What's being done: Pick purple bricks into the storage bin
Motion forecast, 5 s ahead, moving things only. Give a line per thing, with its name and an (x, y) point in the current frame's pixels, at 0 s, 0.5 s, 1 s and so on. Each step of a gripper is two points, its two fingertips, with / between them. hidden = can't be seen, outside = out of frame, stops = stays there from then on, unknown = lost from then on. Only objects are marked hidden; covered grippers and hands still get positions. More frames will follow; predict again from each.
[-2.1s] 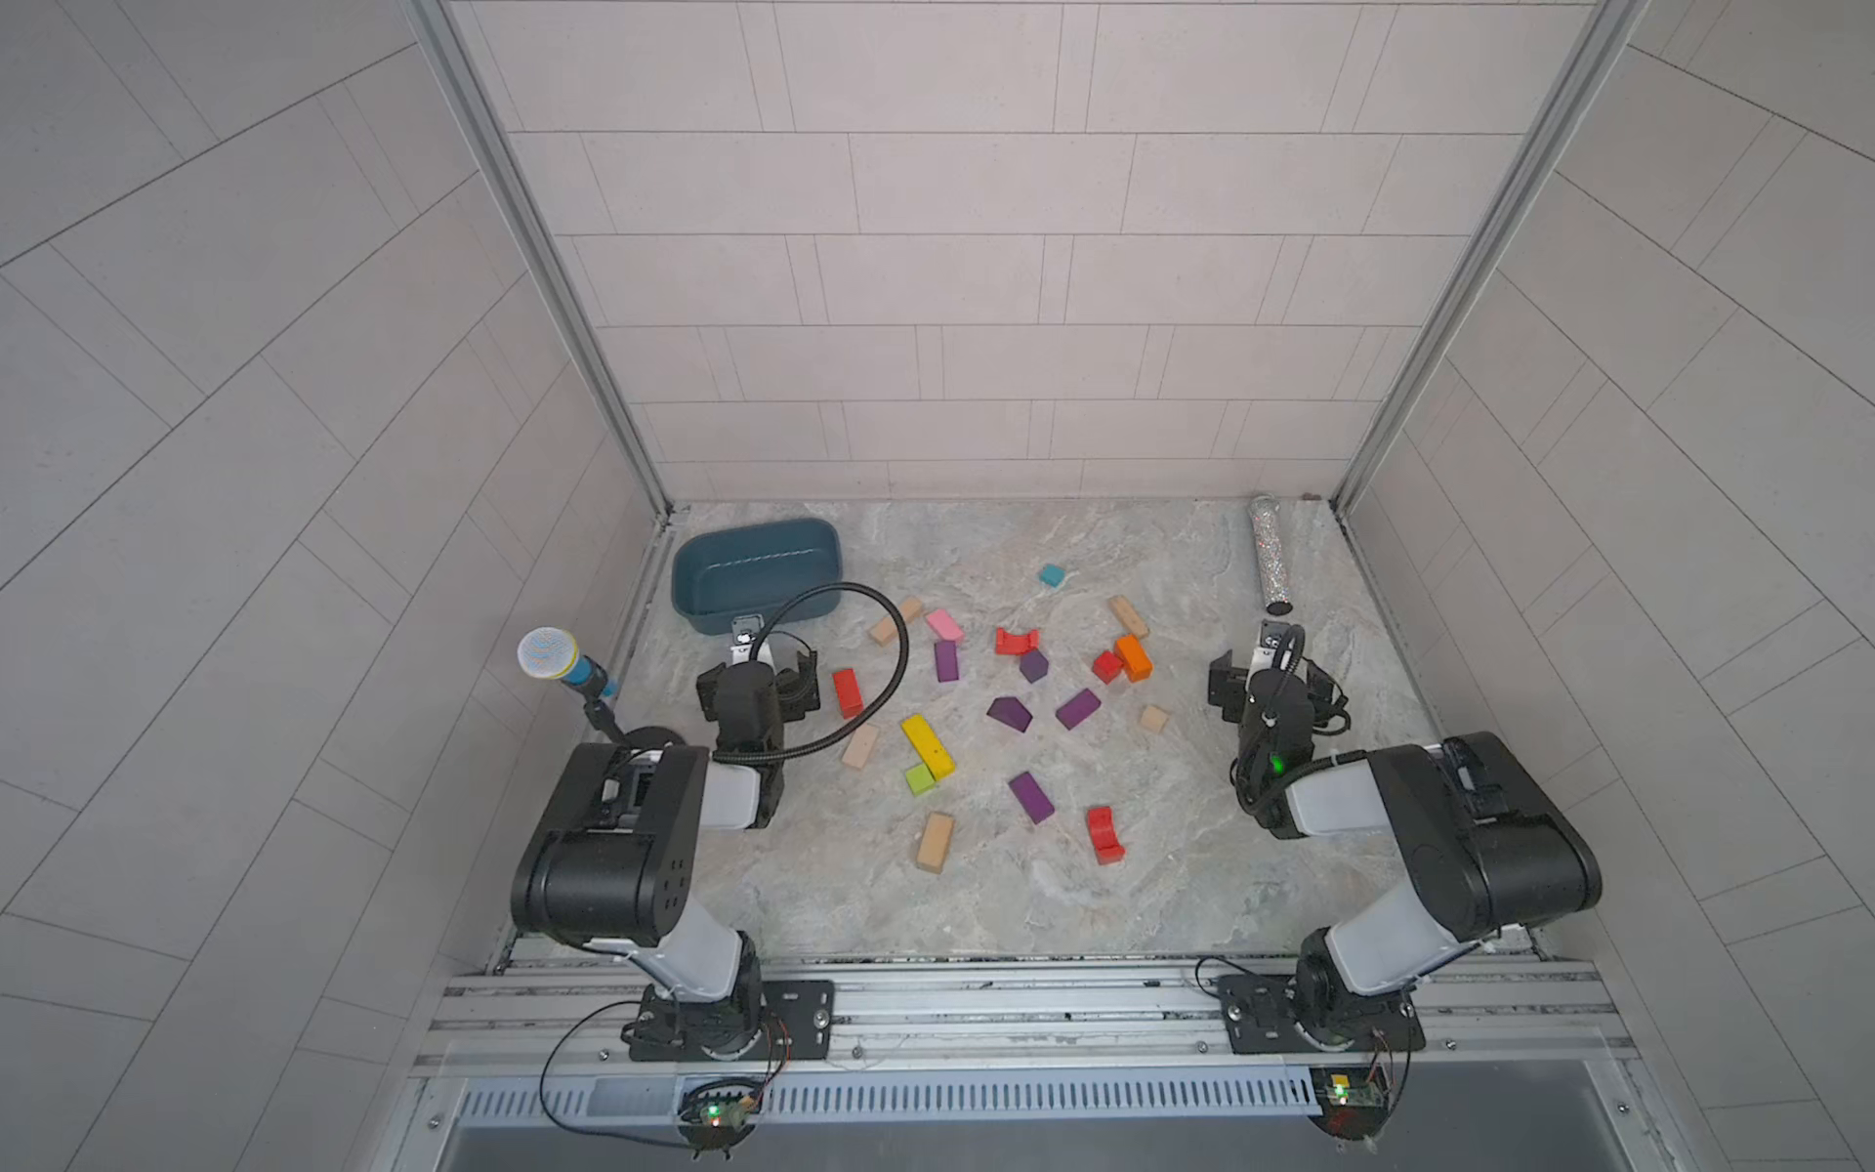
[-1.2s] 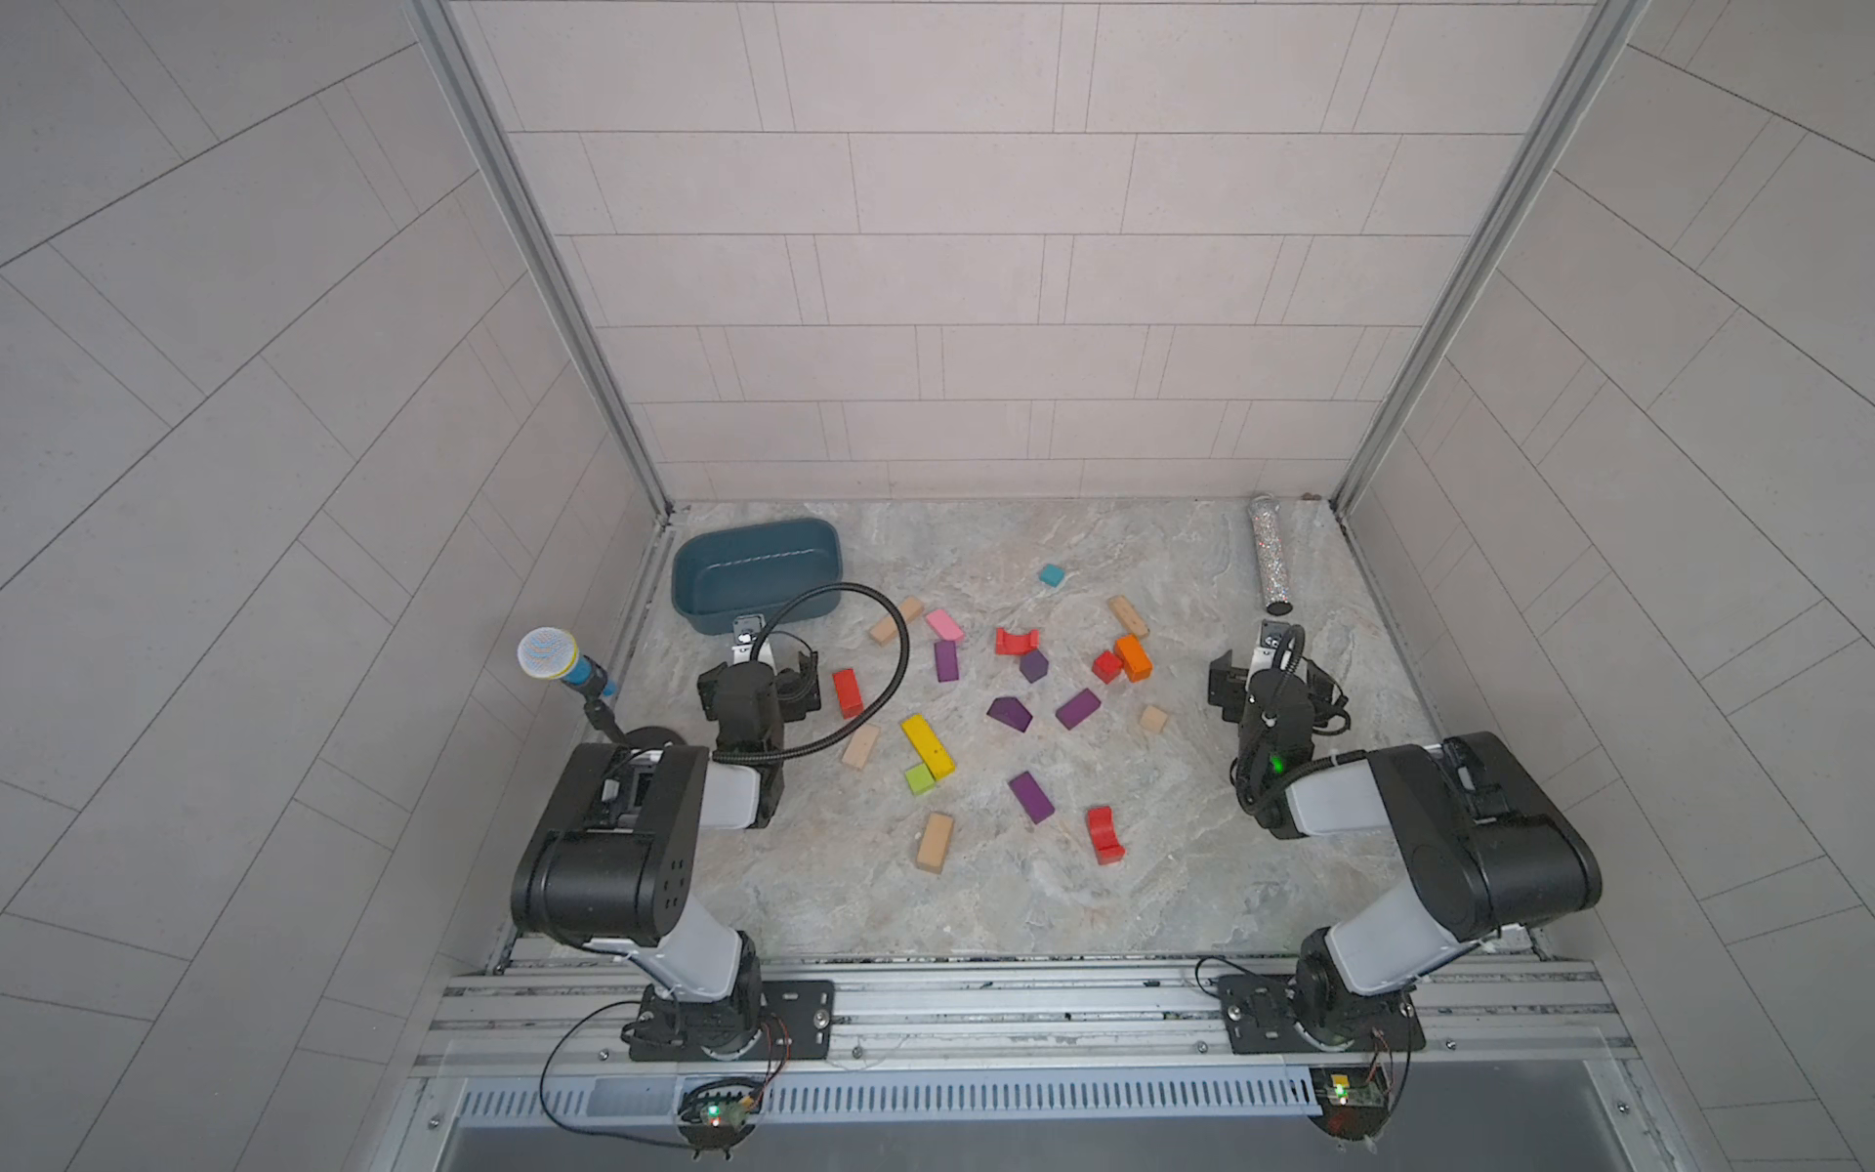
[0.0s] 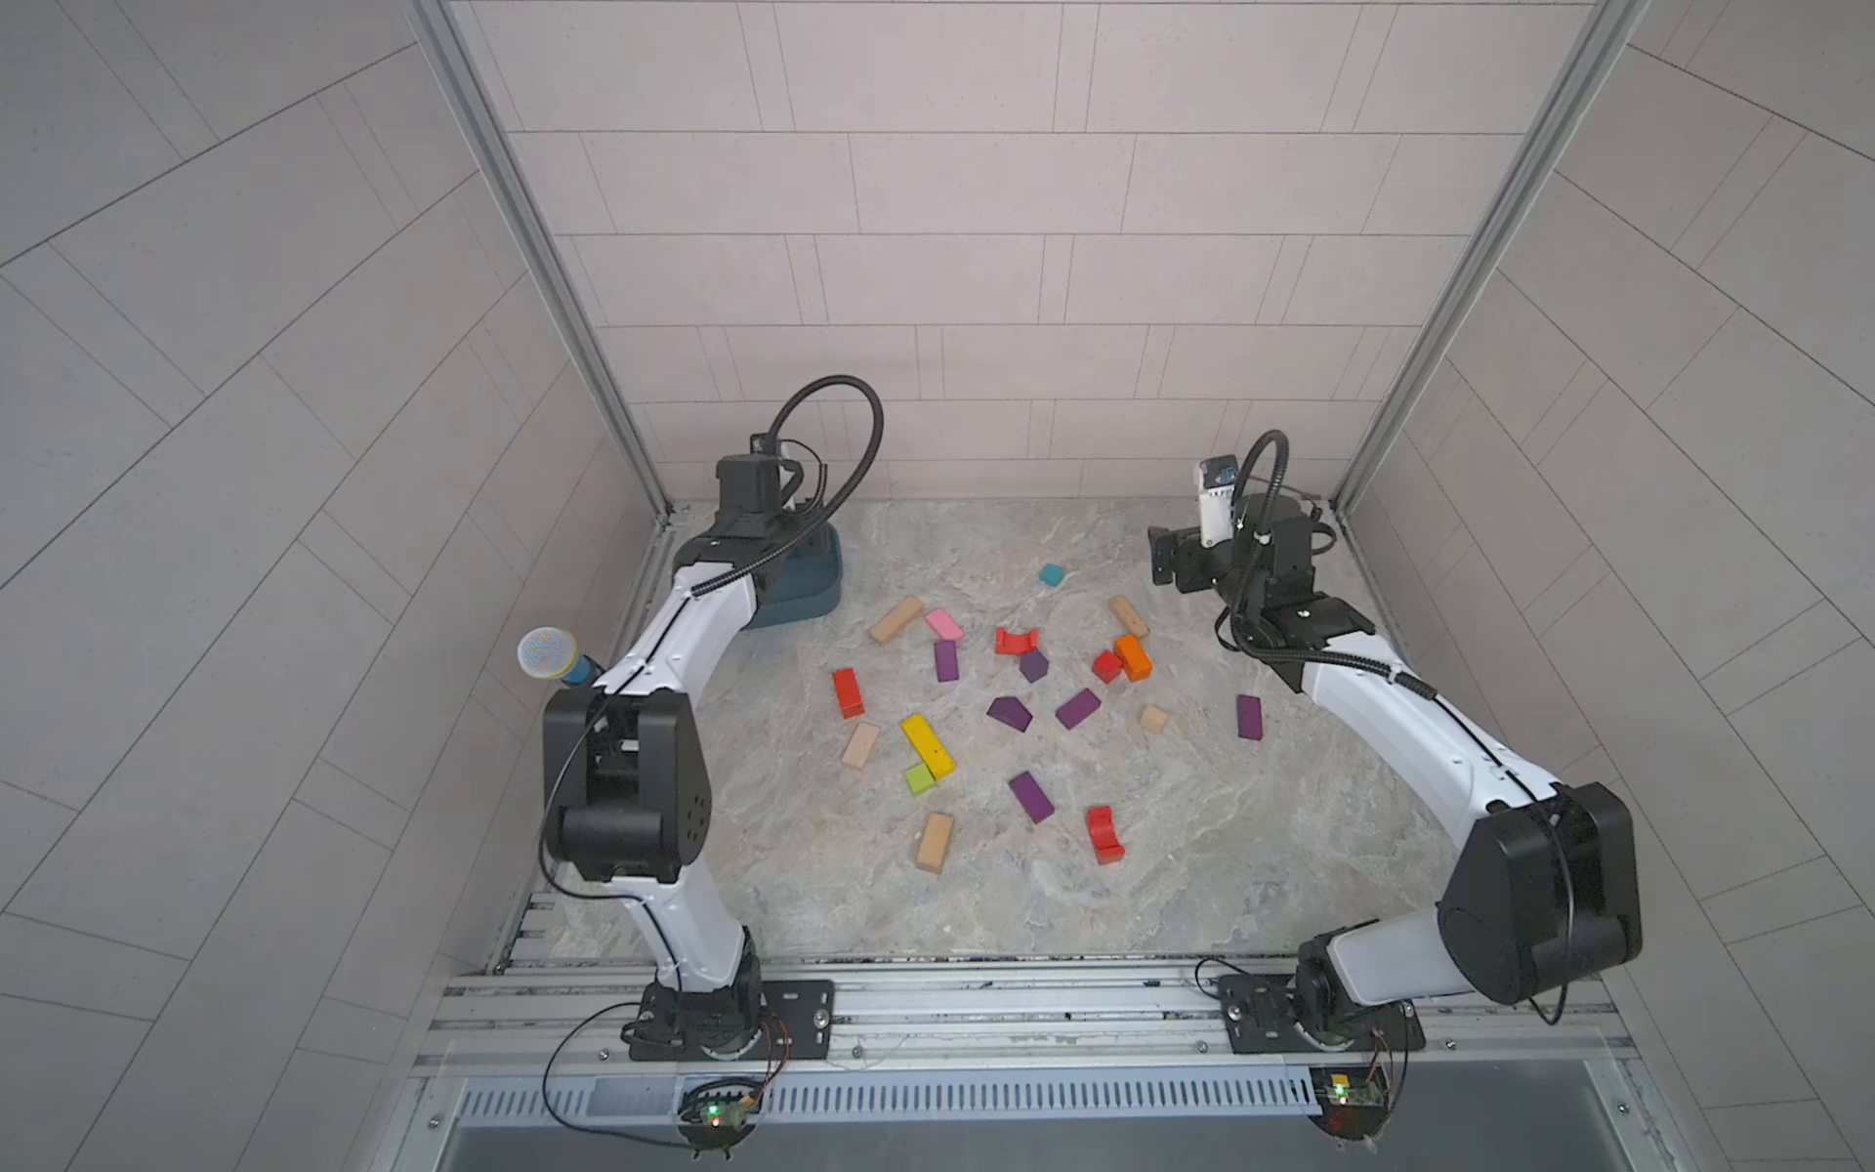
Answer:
teal storage bin: (756, 574) (756, 574) (756, 574) (757, 573) (759, 567) (790, 552) (882, 512) (907, 543) (925, 548) stops
left gripper: (732, 533)/(823, 527) (765, 546)/(839, 542) (798, 558)/(855, 557) (824, 565)/(861, 565) (835, 565)/(850, 565) (866, 555)/(880, 556) (958, 532)/(972, 535) (982, 550)/(997, 553) (996, 560)/(1018, 564) (992, 553)/(1036, 560) (940, 529)/(992, 536)
right gripper: (1154, 542)/(1242, 542) (1149, 584)/(1206, 569) (1143, 625)/(1170, 596) (1134, 662)/(1135, 623) (1124, 698)/(1101, 656) stops

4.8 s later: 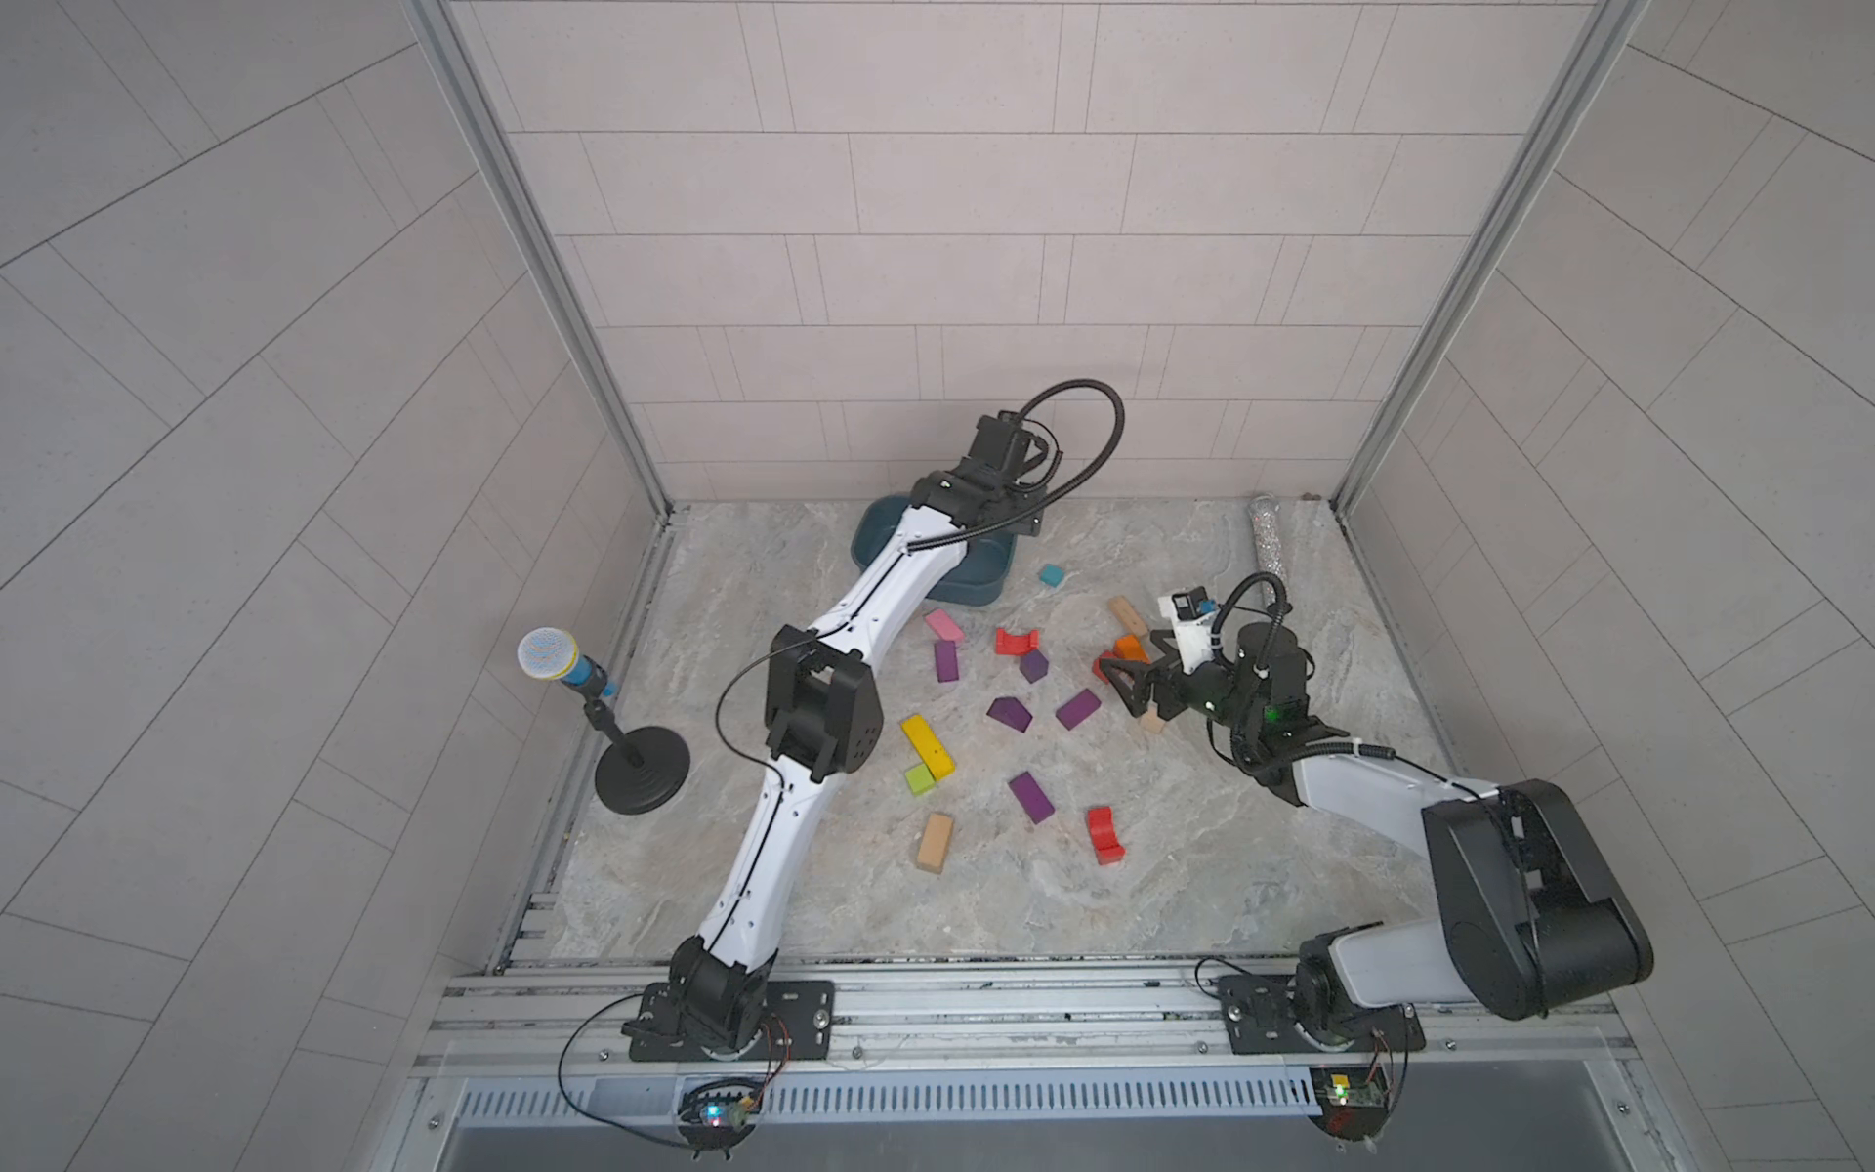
teal storage bin: (934, 548) (934, 548) (934, 548) (934, 548) (937, 557) (935, 551) (967, 550) (984, 552) stops
left gripper: (981, 527)/(1034, 536) (894, 531)/(944, 536) (840, 533)/(892, 536) (838, 553)/(886, 556) (852, 561)/(873, 564) (853, 563)/(868, 563) (885, 564)/(899, 564) (902, 567)/(917, 567) (894, 571)/(920, 571) (859, 573)/(908, 575) (838, 610)/(902, 616)

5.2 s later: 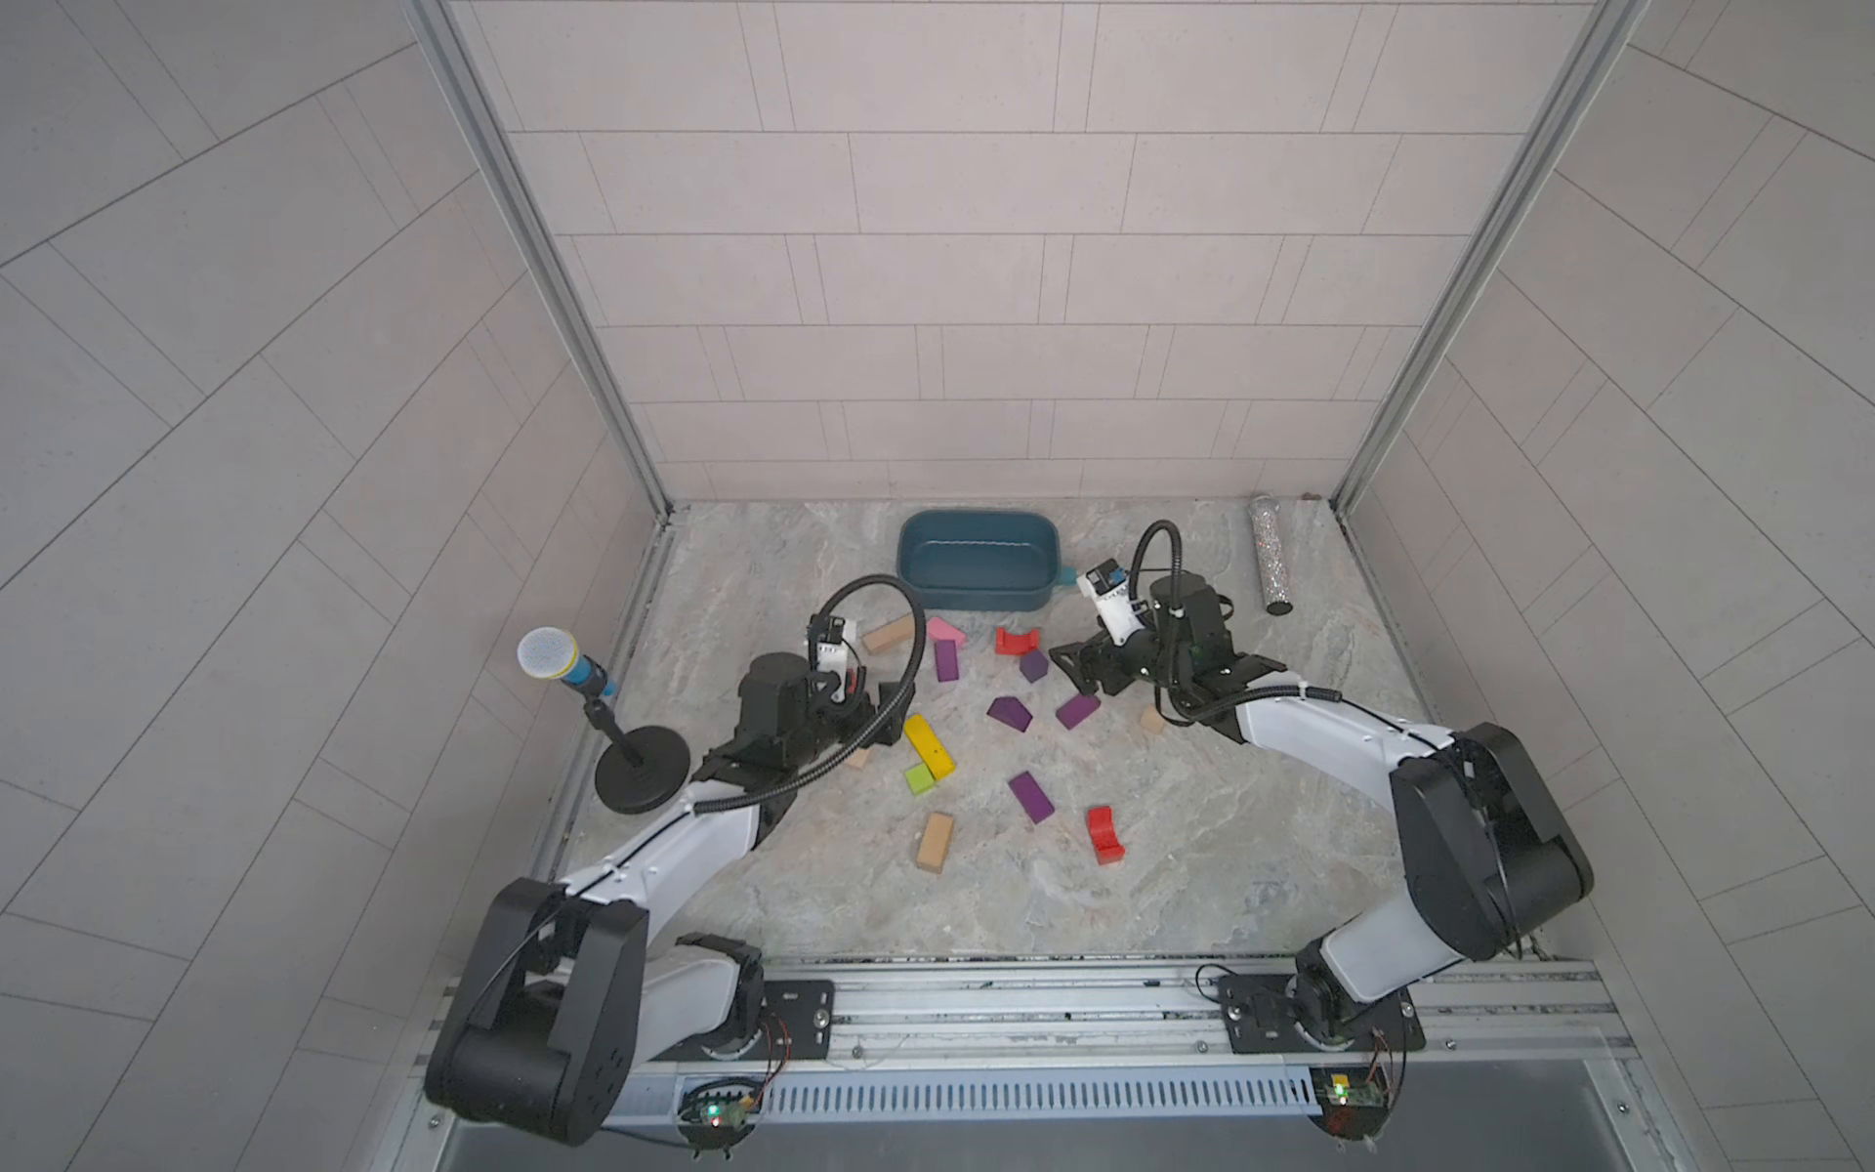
small purple cube: (1034, 665) (1034, 665) (1034, 665) (1031, 668) (1031, 661) (1025, 627) (1005, 557) (993, 561) (993, 565) hidden (993, 565)
right gripper: (1078, 691)/(1052, 650) (1036, 711)/(1015, 673) (1031, 705)/(1020, 670) (1031, 685)/(1026, 659) (1025, 673)/(1034, 652) (1020, 638)/(1028, 617) (999, 566)/(1008, 546) (988, 570)/(993, 547) (988, 589)/(974, 556) (977, 660)/(954, 624) (957, 692)/(938, 654)

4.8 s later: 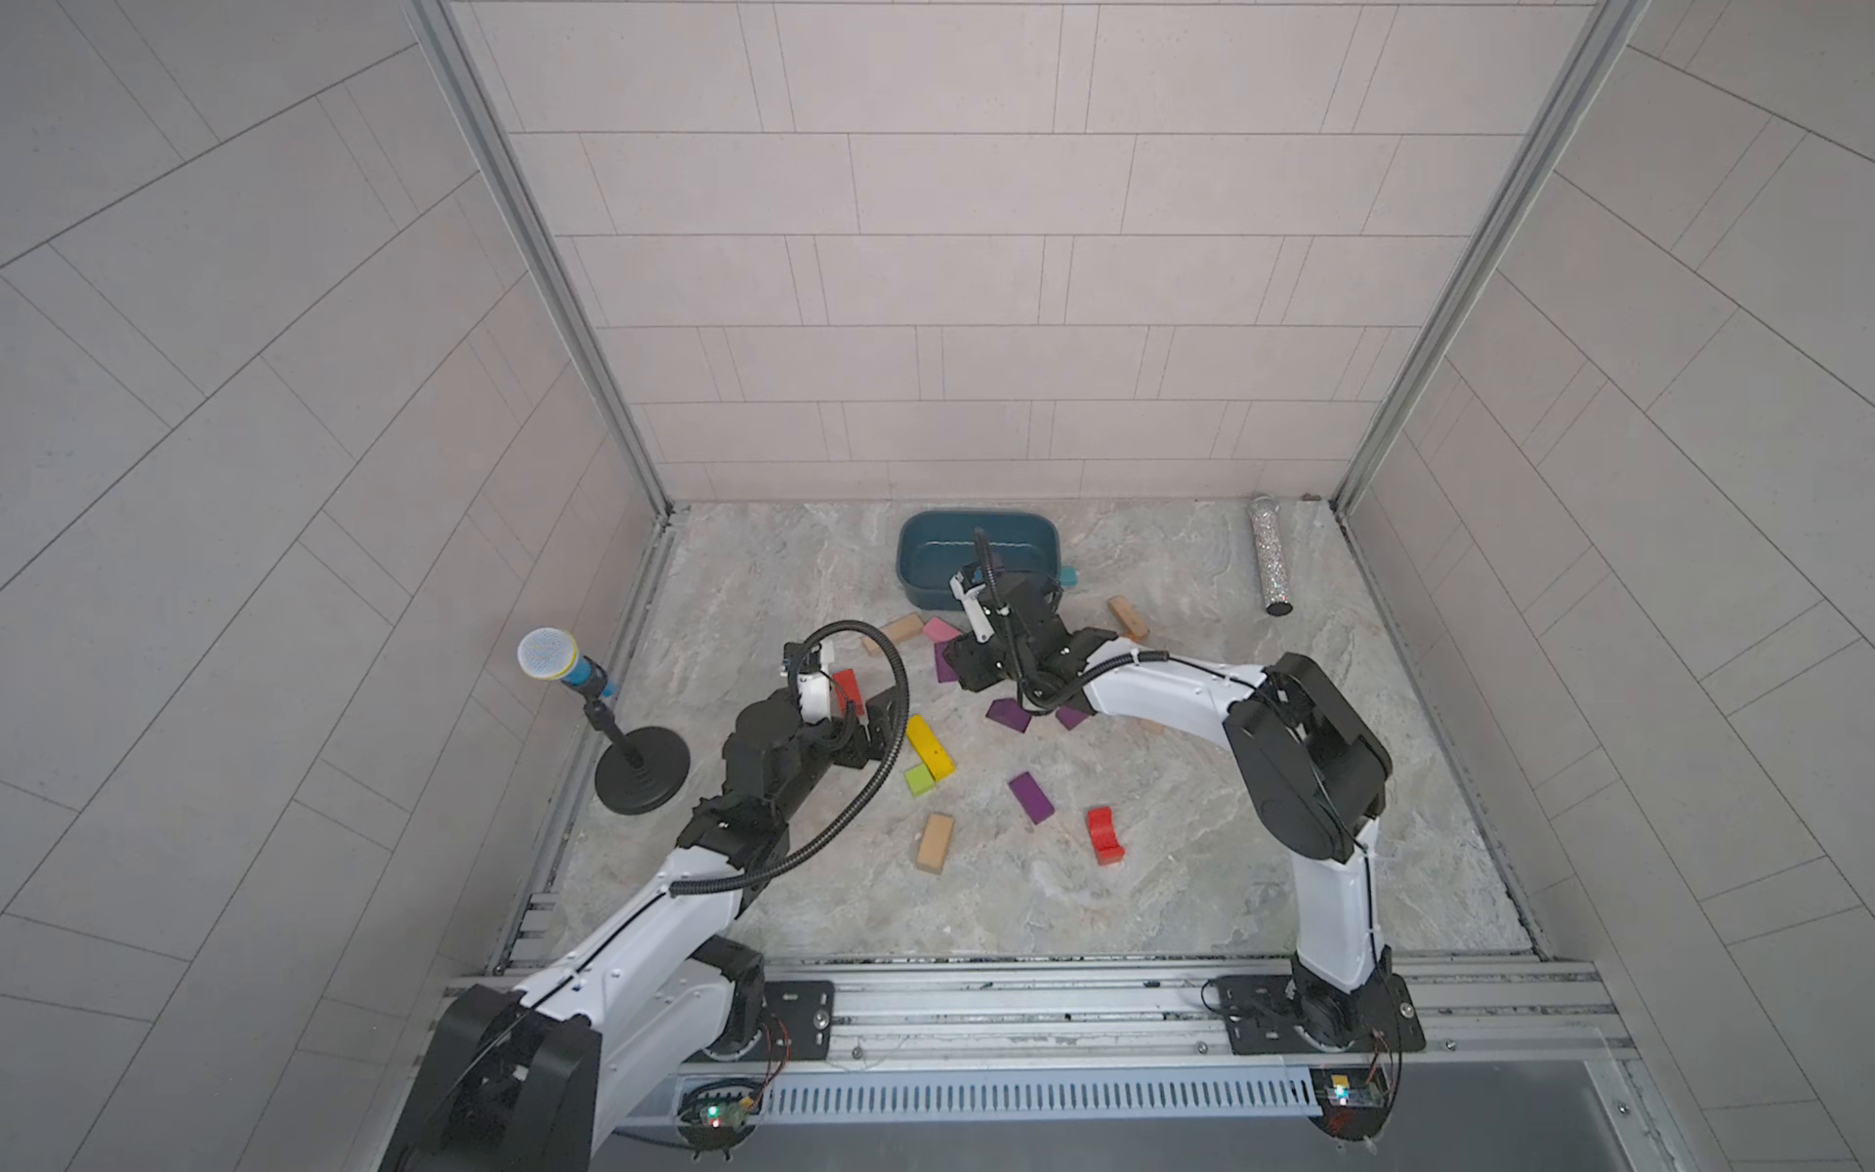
purple rectangular brick: (946, 659) (946, 659) (941, 662) (945, 658) (963, 592) (963, 561) (949, 567) stops
right gripper: (967, 689)/(946, 650) (943, 696)/(927, 659) (932, 674)/(946, 653) (936, 669)/(950, 649) (956, 604)/(968, 581) (957, 573)/(969, 549) (941, 576)/(955, 555) (940, 582)/(945, 552) (956, 571)/(951, 537) (1059, 590)/(1052, 546) (1152, 639)/(1151, 591)

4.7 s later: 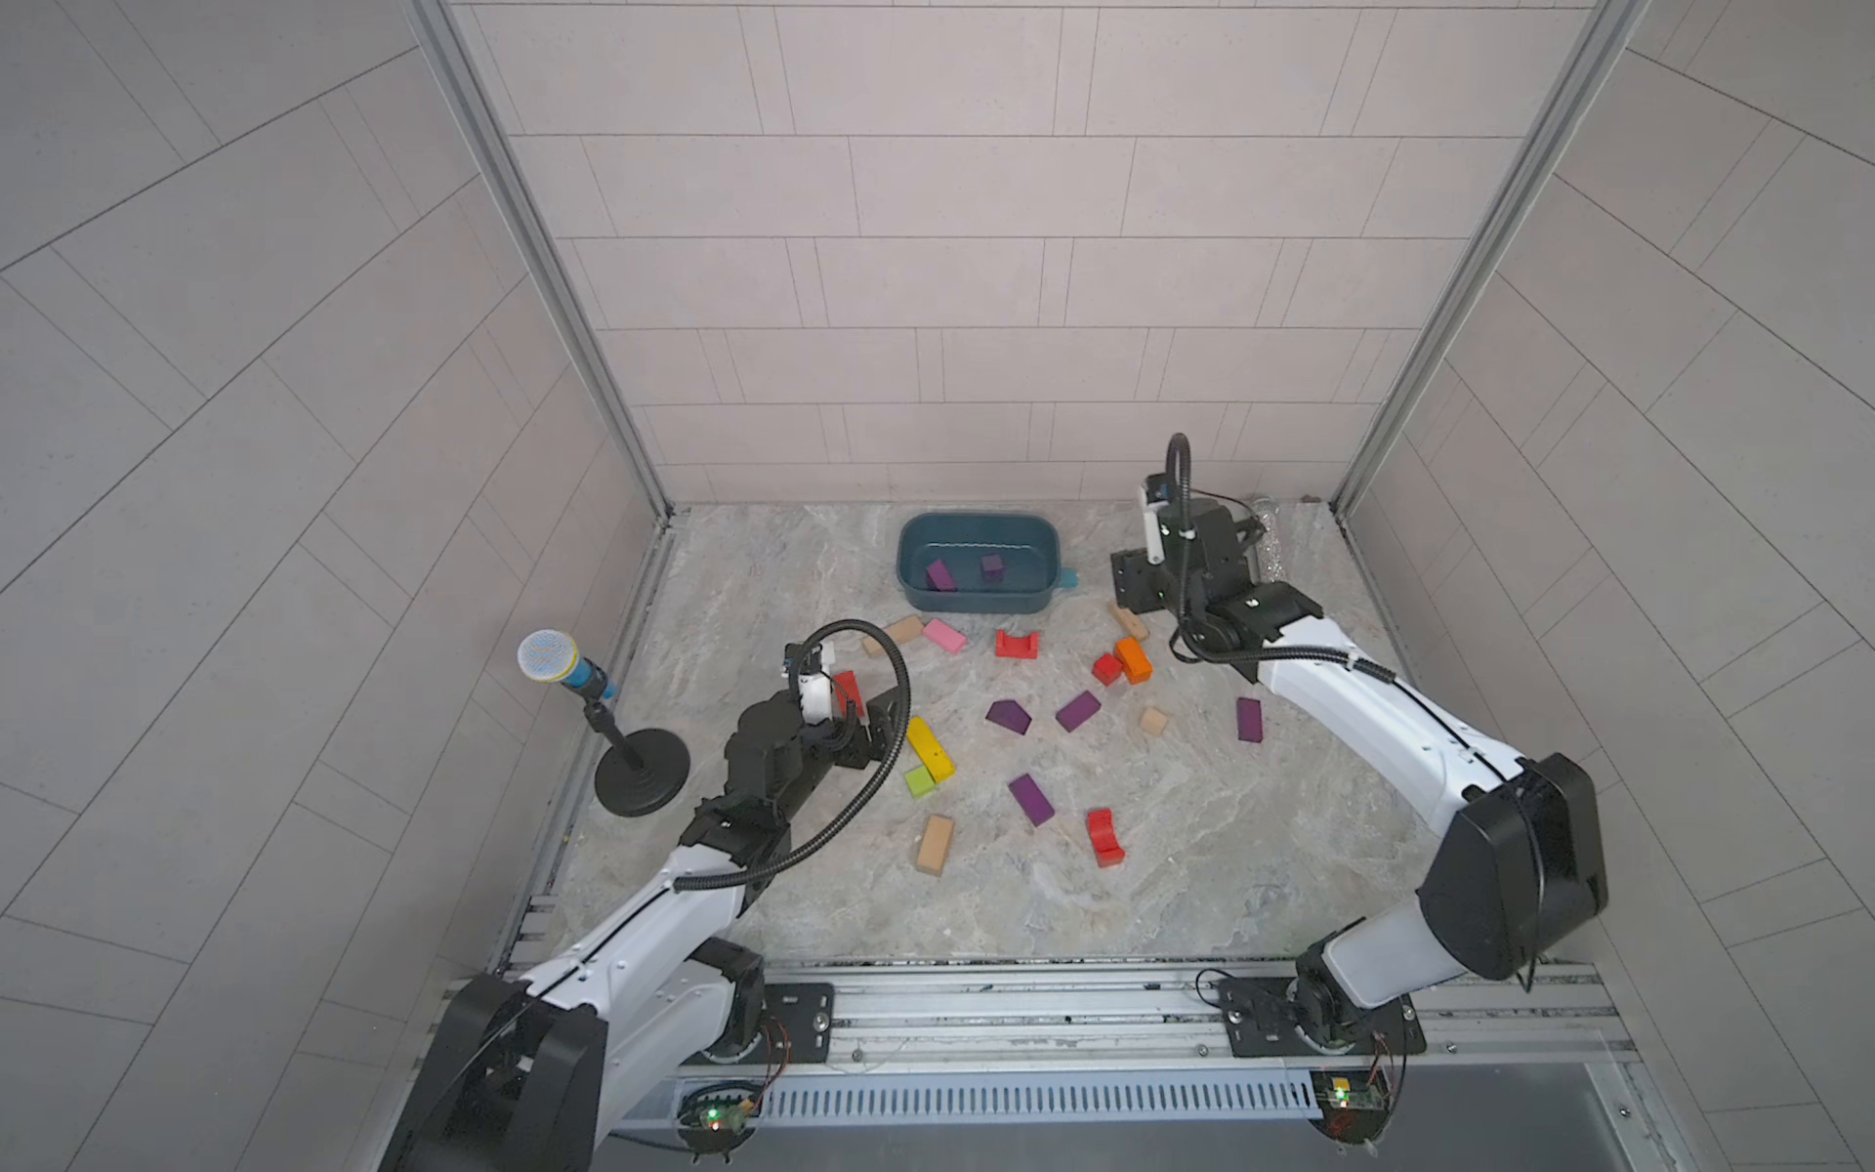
purple rectangular brick: (1248, 718) (1248, 718) (1248, 718) (1248, 718) hidden hidden hidden hidden (1019, 571) stops
right gripper: (1122, 607)/(1116, 557) (1172, 661)/(1173, 614) (1222, 715)/(1230, 671) (1219, 727)/(1230, 683) (1228, 721)/(1239, 697) (1195, 679)/(1206, 654) (1113, 580)/(1122, 554) (1008, 563)/(1022, 545) (1008, 580)/(1022, 563) (1002, 580)/(1025, 563) (990, 571)/(1028, 577)

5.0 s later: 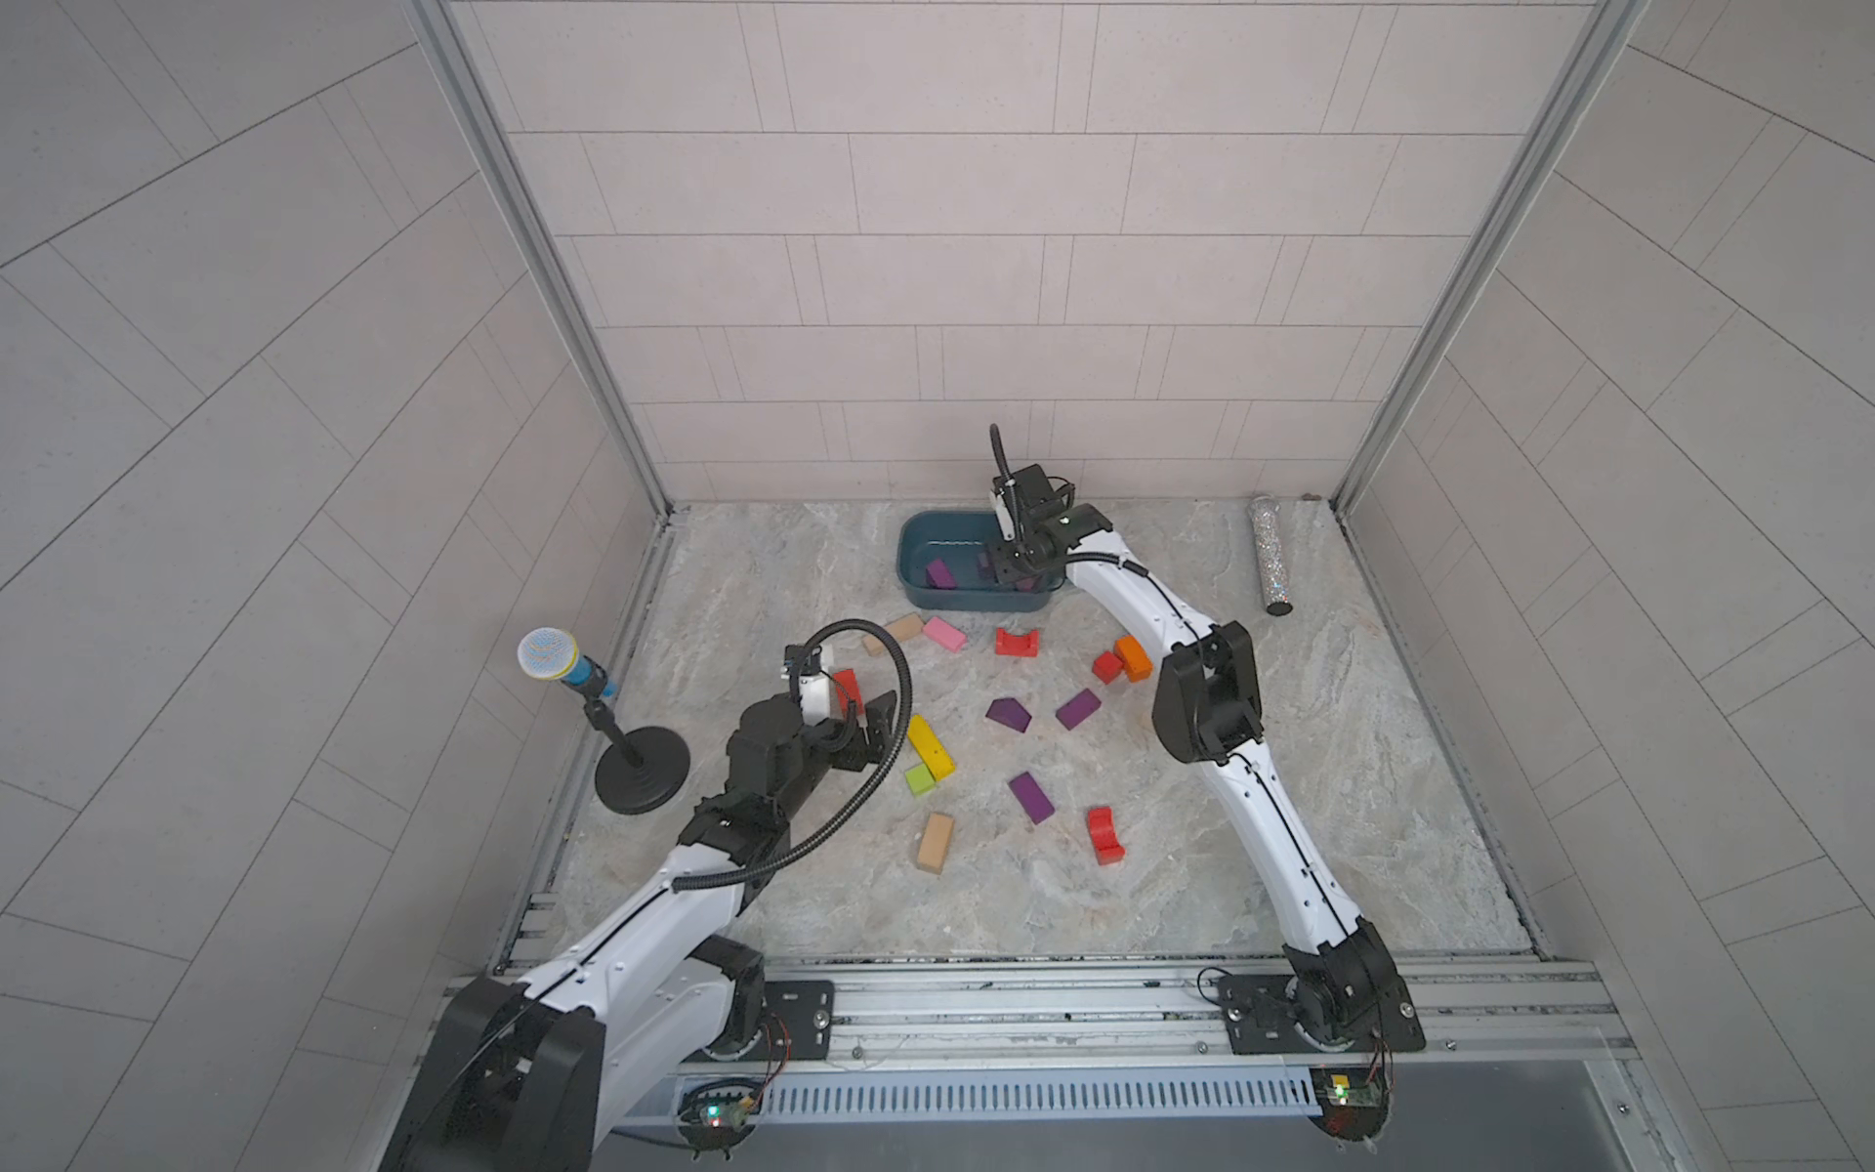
right gripper: (990, 571)/(1028, 577) (1024, 634)/(1037, 623) (1057, 697)/(1045, 669) (1082, 747)/(1049, 707) (1071, 741)/(1041, 709) (1063, 730)/(1044, 709) (1058, 714)/(1040, 693) (1030, 635)/(1010, 615) (1009, 582)/(988, 562) stops

